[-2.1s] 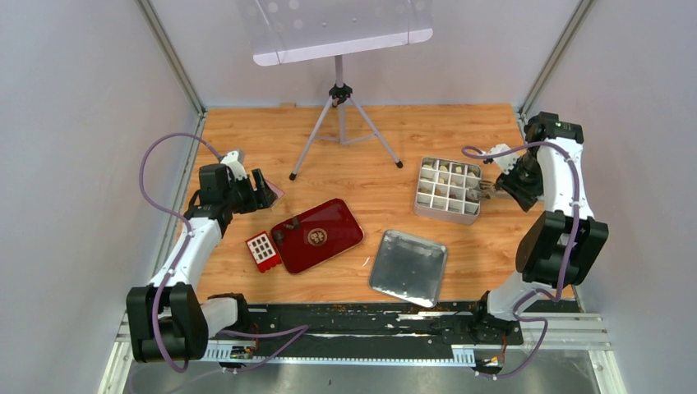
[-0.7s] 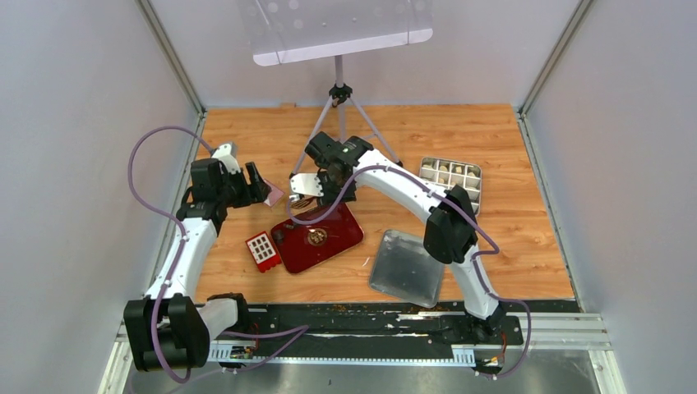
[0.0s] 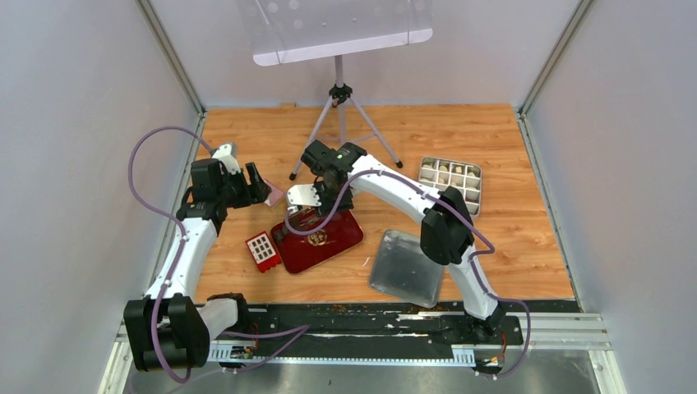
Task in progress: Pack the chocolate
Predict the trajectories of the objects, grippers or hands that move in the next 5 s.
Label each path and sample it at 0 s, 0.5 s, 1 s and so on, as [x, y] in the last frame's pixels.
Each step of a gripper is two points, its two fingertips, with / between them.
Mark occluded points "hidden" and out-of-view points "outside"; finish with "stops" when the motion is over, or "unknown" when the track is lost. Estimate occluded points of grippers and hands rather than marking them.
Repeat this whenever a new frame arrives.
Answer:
metal tongs: [332, 206] [330, 209] [357, 201] [421, 190] [462, 192] [463, 187] [424, 186] [339, 207] [323, 214] [317, 216] [326, 213]
small brown chocolate: [295, 222] [295, 223] [320, 212] [383, 196] [424, 194] [424, 199] [424, 200] hidden hidden hidden hidden
robot's right gripper: [342, 210]/[338, 199] [345, 207]/[341, 196] [352, 203]/[349, 194] [458, 194]/[461, 183] [475, 204]/[478, 194] [476, 206]/[480, 195] [438, 184]/[439, 173] [347, 211]/[344, 200] [328, 213]/[324, 201] [325, 218]/[322, 209] [333, 214]/[330, 204]

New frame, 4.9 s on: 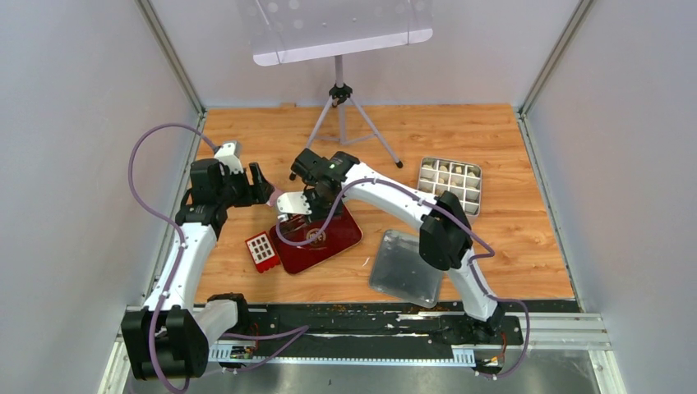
metal tongs: [320, 216] [353, 203] [413, 195] [463, 191] [474, 194] [482, 198] [489, 202] [492, 203] [495, 204] [494, 204] [497, 198]
small brown chocolate: [283, 229] [312, 212] [372, 196] [422, 188] [435, 191] [444, 195] [452, 199] [454, 201] [456, 204] stops
robot's left gripper: [251, 190]/[273, 188] [254, 191]/[275, 189] [258, 186]/[279, 184] [260, 188]/[281, 186] [260, 189]/[281, 187] [270, 186]/[290, 189] [277, 187]/[296, 197] [275, 190]/[293, 205] [279, 181]/[295, 199] [281, 183]/[297, 201] [298, 183]/[311, 203]
robot's right gripper: [331, 216]/[328, 207] [362, 212]/[360, 202] [428, 204]/[430, 194] [476, 203]/[480, 194] [486, 204]/[490, 195] [489, 212]/[493, 203] [504, 215]/[509, 206] [508, 212]/[513, 203] [510, 218]/[514, 210] [508, 216]/[513, 207] [506, 213]/[512, 203]

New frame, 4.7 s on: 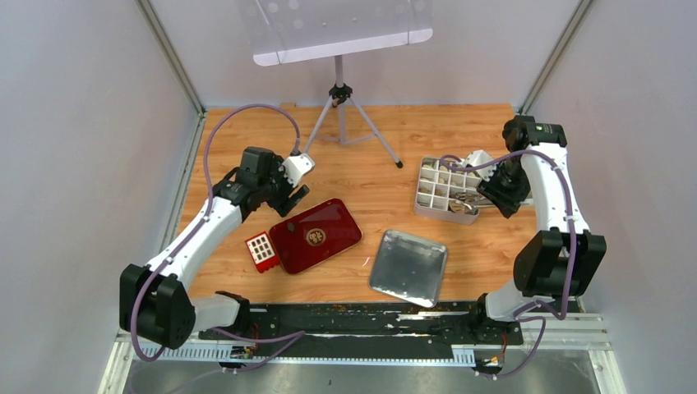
metal tongs: [492, 202] [502, 194] [512, 191] [505, 195] [422, 210] [338, 226] [332, 223] [325, 218] [340, 203] [335, 206] [327, 209]
robot's left gripper: [282, 185]/[297, 203] [336, 176]/[343, 199] [403, 199]/[403, 219] [394, 200]/[396, 218] [282, 200]/[300, 221] [222, 204]/[252, 204] [227, 204]/[255, 204] [231, 203]/[259, 203] [241, 199]/[266, 200] stops
robot's right gripper: [507, 216]/[513, 206] [512, 209]/[519, 200] [515, 206]/[525, 199] [507, 209]/[517, 202] [415, 212]/[416, 201] [340, 234]/[341, 220] [333, 233]/[336, 219] [331, 223]/[332, 217] [350, 211]/[351, 204] [349, 221]/[349, 209] [341, 218]/[341, 205]

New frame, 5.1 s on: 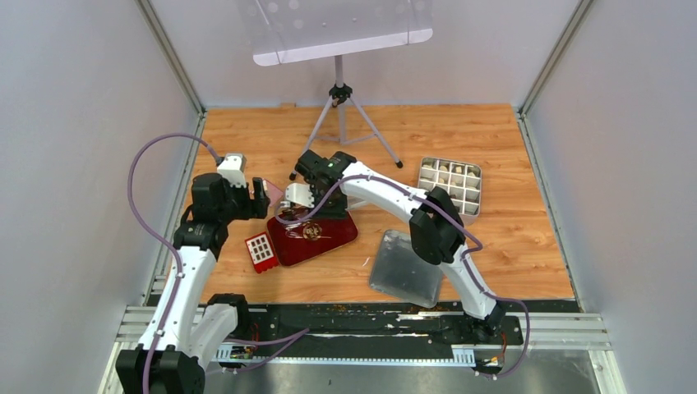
metal tongs: [326, 209] [349, 199] [383, 192] [447, 194] [463, 202] [463, 197] [455, 190] [409, 182] [390, 187] [383, 192] [381, 194]
dark oval chocolate: [286, 216] [306, 203] [339, 192] [403, 185] [425, 194] [429, 193] hidden hidden hidden hidden hidden
robot's left gripper: [243, 198]/[268, 199] [245, 196]/[270, 198] [255, 197]/[278, 199] [286, 187]/[307, 196] [292, 185]/[312, 195] [292, 185]/[312, 195] [292, 185]/[311, 195] [283, 183]/[305, 195] [278, 186]/[298, 202] [282, 194]/[301, 210] [295, 202]/[309, 221]
robot's right gripper: [339, 219]/[339, 206] [338, 209]/[338, 202] [398, 200]/[399, 192] [455, 206]/[459, 199] [470, 214]/[474, 208] [468, 211]/[474, 203] [458, 204]/[463, 198] [409, 192]/[415, 186] [387, 199]/[394, 192] [384, 195]/[394, 184] [421, 246]/[425, 234]

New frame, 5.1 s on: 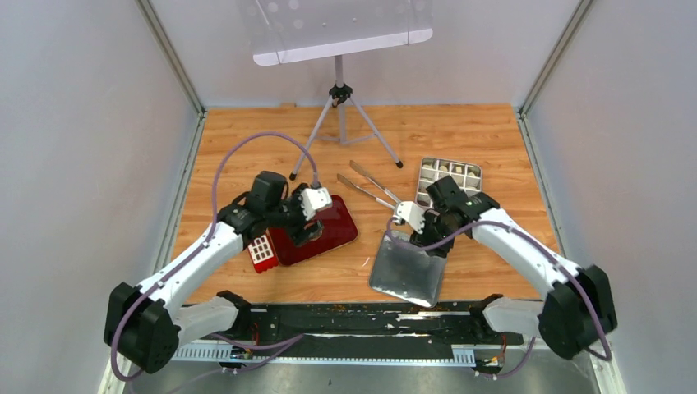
square tin lid with rabbit picture: [408, 268] [408, 268] [408, 268] [404, 263] [390, 246] [402, 234] [409, 228] [409, 226] [402, 225] [395, 217] [391, 210]
robot's left gripper: [311, 211]/[320, 234] [307, 210]/[322, 230] [294, 199]/[314, 217] [290, 193]/[311, 213] [304, 198]/[316, 227] [353, 195]/[345, 224] [382, 203]/[373, 227] [390, 217]/[388, 224] [386, 216]/[386, 220] [369, 203]/[369, 207] [365, 194]/[366, 198]
robot's right gripper: [428, 254]/[431, 242] [410, 296]/[408, 282] [397, 307]/[395, 296] [393, 300]/[393, 297] [378, 275]/[377, 273] [397, 242]/[397, 241] [403, 229]/[403, 227] [407, 226]/[407, 223] [436, 177]/[440, 169] [445, 153]/[450, 148] [444, 166]/[448, 163]

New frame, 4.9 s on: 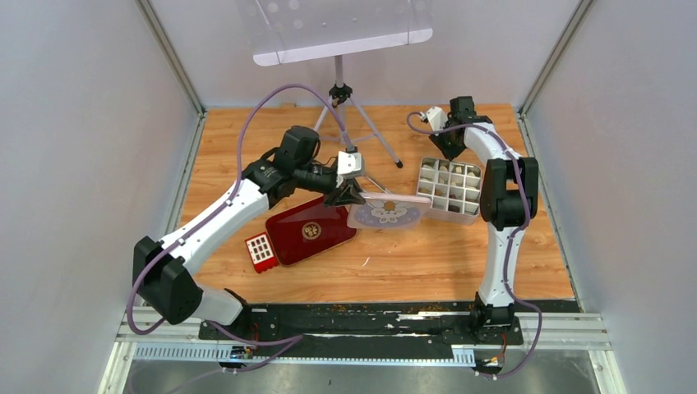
square tin lid with rabbit picture: [389, 211] [397, 205] [436, 226] [448, 226] [452, 229] [452, 233] [451, 233] [450, 230] [448, 227] [446, 224] [445, 222]
tin box with compartments: [449, 189] [447, 226] stops
small brown chocolate: [454, 208] [452, 246] hidden hidden hidden hidden hidden hidden hidden hidden hidden
robot's left gripper: [365, 197]/[365, 201] [370, 189]/[370, 193] [413, 198]/[413, 199] [437, 187]/[438, 188] [437, 186]/[439, 187] [419, 163]/[434, 168] [401, 200]/[414, 209] [410, 216]/[417, 220] [401, 204]/[416, 211] [380, 190]/[404, 200] [405, 200]/[416, 204]
robot's right gripper: [446, 157]/[450, 153] [431, 189]/[436, 185] [511, 168]/[521, 167] [502, 203]/[512, 202] [480, 221]/[499, 222] [481, 225]/[500, 231] [475, 231]/[488, 236] [473, 224]/[481, 227] [472, 212]/[478, 215] [470, 204]/[482, 209] [473, 217]/[483, 221]

